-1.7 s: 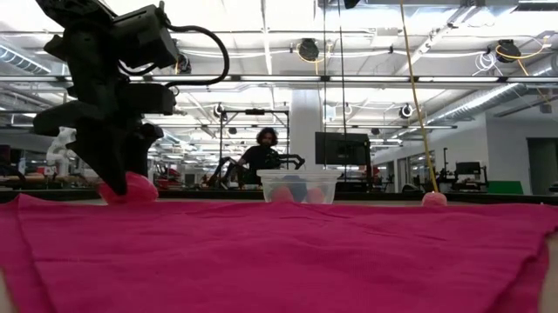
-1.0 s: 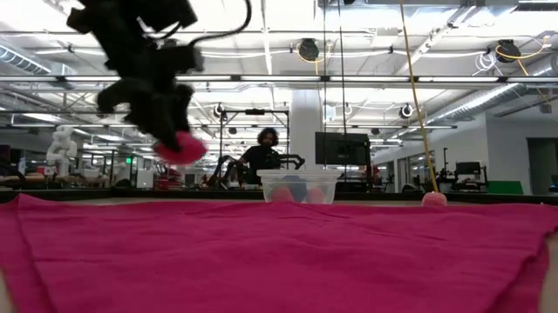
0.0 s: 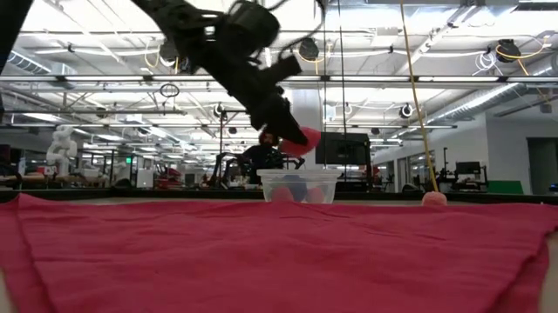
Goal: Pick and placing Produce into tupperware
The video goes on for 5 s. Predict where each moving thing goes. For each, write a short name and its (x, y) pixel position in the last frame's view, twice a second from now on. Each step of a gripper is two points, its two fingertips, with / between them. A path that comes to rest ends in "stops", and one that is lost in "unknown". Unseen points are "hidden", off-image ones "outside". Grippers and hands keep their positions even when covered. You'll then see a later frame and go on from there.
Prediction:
red oval toy fruit: (300, 142) (293, 147) (292, 149) (294, 143) (297, 143) (297, 159) (294, 161) (292, 162) (293, 165) (298, 179) (300, 187)
robot's left gripper: (304, 137)/(306, 144) (300, 145)/(301, 150) (296, 145)/(297, 152) (302, 134)/(303, 140) (305, 134)/(303, 141) (302, 153)/(300, 161) (297, 158)/(297, 165) (297, 159)/(297, 165) (296, 159)/(297, 165) (295, 159)/(297, 166) (296, 150)/(295, 162)

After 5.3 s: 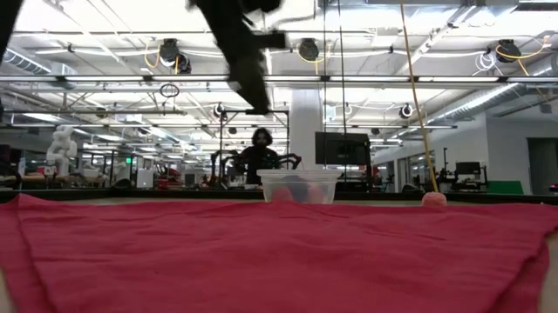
robot's left gripper: (267, 105)/(265, 114) (132, 98)/(124, 77) (12, 88)/outside outside outside outside outside outside outside outside outside

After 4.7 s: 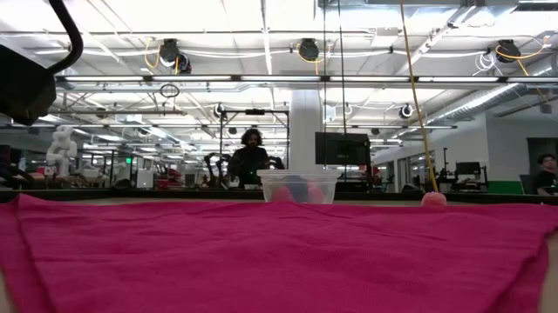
purple striped toy onion: hidden hidden hidden (3, 119) (110, 130) (217, 141) (272, 145) (296, 144) (310, 150) (312, 156) (314, 156)
robot's left gripper: outside outside outside outside (147, 127)/(143, 105) (227, 147)/(225, 142) (270, 156)/(269, 156) (294, 151)/(296, 147) (308, 160)/(310, 156) (307, 168)/(309, 165) (312, 166)/(314, 163)

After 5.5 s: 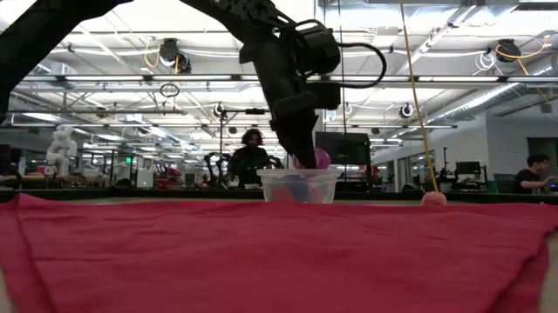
purple striped toy onion: (311, 163) (310, 167) (309, 188) stops
robot's left gripper: (308, 171)/(310, 169) (307, 176)/(308, 174) (305, 175)/(307, 176) (294, 109)/(296, 103) (205, 57)/(217, 49) (152, 36)/(163, 31) (114, 52)/(124, 48) (125, 50)/(135, 45) stops
robot's right gripper: outside outside outside outside outside outside outside (398, 61)/(400, 68) (422, 64)/(426, 77) (422, 59)/(424, 74) (419, 52)/(420, 75)

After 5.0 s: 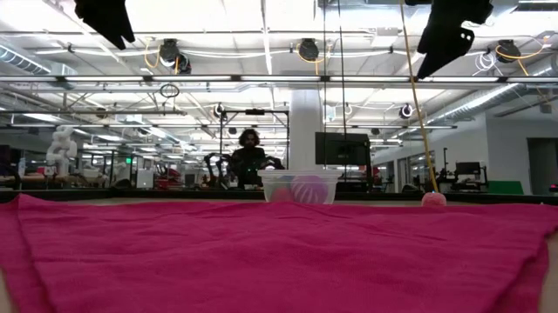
small pink toy fruit: (434, 201) (434, 201) (434, 201) (434, 201) (434, 201) (434, 201) (434, 201) (434, 201) (432, 200) (422, 194) (356, 145)
robot's right gripper: (419, 52)/(420, 75) (436, 133)/(431, 139) (425, 156)/(422, 155) (438, 190)/(435, 188) (433, 202)/(431, 200) (434, 202)/(430, 200) (436, 203)/(435, 200) (436, 202)/(436, 200) (429, 199)/(429, 198) (428, 196)/(429, 196) (339, 126)/(341, 130)

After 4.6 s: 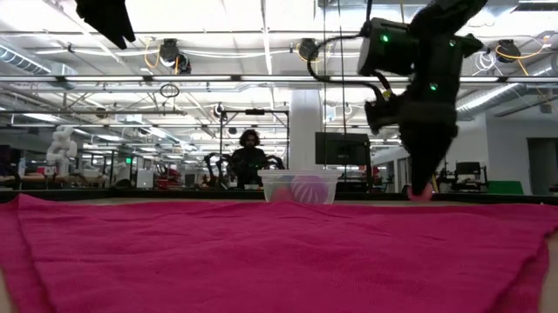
small pink toy fruit: (420, 192) (340, 133) (311, 150) (315, 170) (318, 173) (319, 175) (316, 175) hidden hidden hidden hidden
robot's left gripper: (127, 50)/(135, 43) (127, 50)/(134, 43) (127, 51)/(134, 42) (127, 51)/(134, 42) (127, 51)/(134, 42) (127, 51)/(134, 42) (127, 51)/(134, 42) (127, 51)/(134, 42) (127, 51)/(134, 42) (134, 66)/(127, 46) (69, 76)/(43, 19)
robot's right gripper: (418, 189)/(419, 189) (326, 117)/(328, 121) (306, 150)/(308, 151) (317, 174)/(318, 173) (319, 174)/(320, 174) (318, 178)/(319, 178) (316, 178)/(317, 177) (317, 178)/(317, 177) (314, 163)/(314, 163) (315, 134)/(313, 137) (320, 125)/(315, 129)

